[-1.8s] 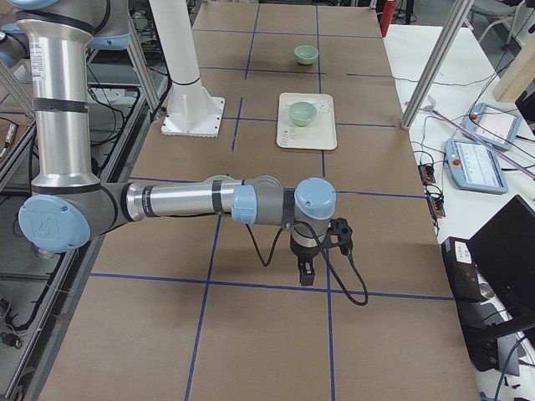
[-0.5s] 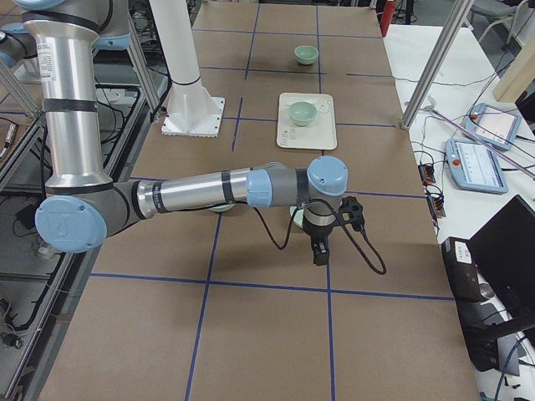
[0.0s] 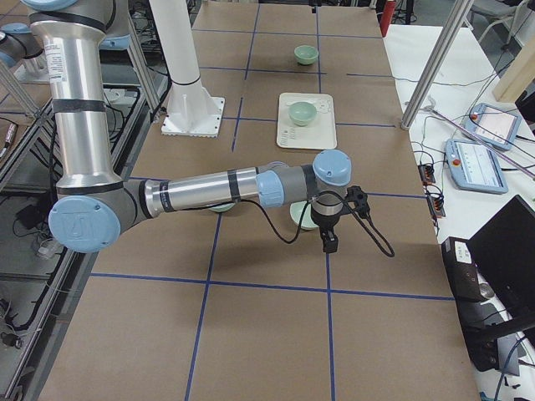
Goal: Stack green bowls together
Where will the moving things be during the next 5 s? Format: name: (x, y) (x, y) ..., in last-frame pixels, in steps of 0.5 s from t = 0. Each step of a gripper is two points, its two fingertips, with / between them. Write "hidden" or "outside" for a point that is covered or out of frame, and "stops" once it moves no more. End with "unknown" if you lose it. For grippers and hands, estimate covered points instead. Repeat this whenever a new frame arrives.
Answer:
green bowl: (306, 55) (306, 55) (306, 55) (306, 56) (308, 55) (312, 61) (313, 80) (313, 96) (308, 102) (303, 107) (302, 107)
left gripper: (313, 13)/(313, 11) (311, 37)/(311, 35) (307, 48)/(307, 45) (305, 51)/(305, 49) (307, 50)/(307, 48) (311, 55)/(311, 54) (311, 74)/(311, 72) (311, 90)/(311, 89) (307, 95)/(307, 93) (303, 99)/(303, 98) (306, 91)/(305, 89)

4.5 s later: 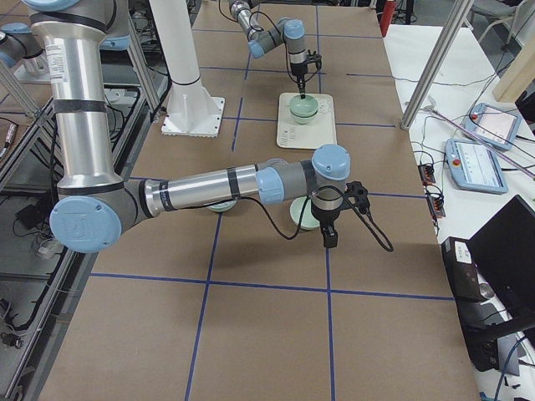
green bowl: (308, 214) (308, 214) (308, 214) (308, 214) (308, 214) (308, 214) (308, 214) (308, 214) (308, 187) (308, 144) (306, 106)
left gripper: (303, 99)/(303, 98) (306, 91)/(305, 89) (309, 83)/(308, 80) (312, 75)/(311, 72) outside outside outside outside outside outside outside
right gripper: (330, 248)/(329, 242) (329, 243)/(328, 237) (327, 239)/(326, 232) (326, 234)/(324, 227) (314, 235)/(313, 228) (310, 234)/(309, 228) (311, 233)/(310, 228) (311, 232)/(310, 227) (310, 203)/(310, 199) (309, 157)/(309, 154) (306, 117)/(306, 115)

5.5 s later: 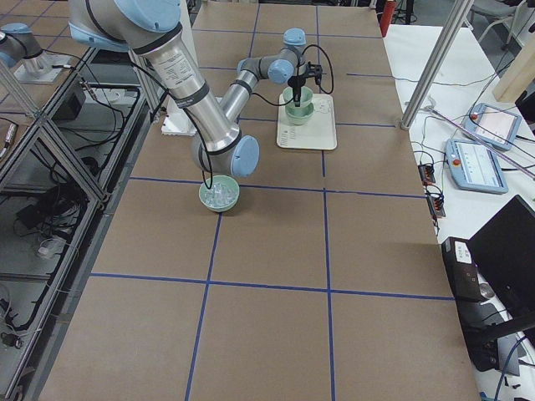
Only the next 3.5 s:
right gripper: (297, 107)/(297, 104) (296, 112)/(296, 109) (297, 115)/(297, 111) (300, 118)/(299, 112) (325, 145)/(327, 139) (354, 188)/(361, 184) (336, 240)/(341, 236) (315, 278)/(316, 272)

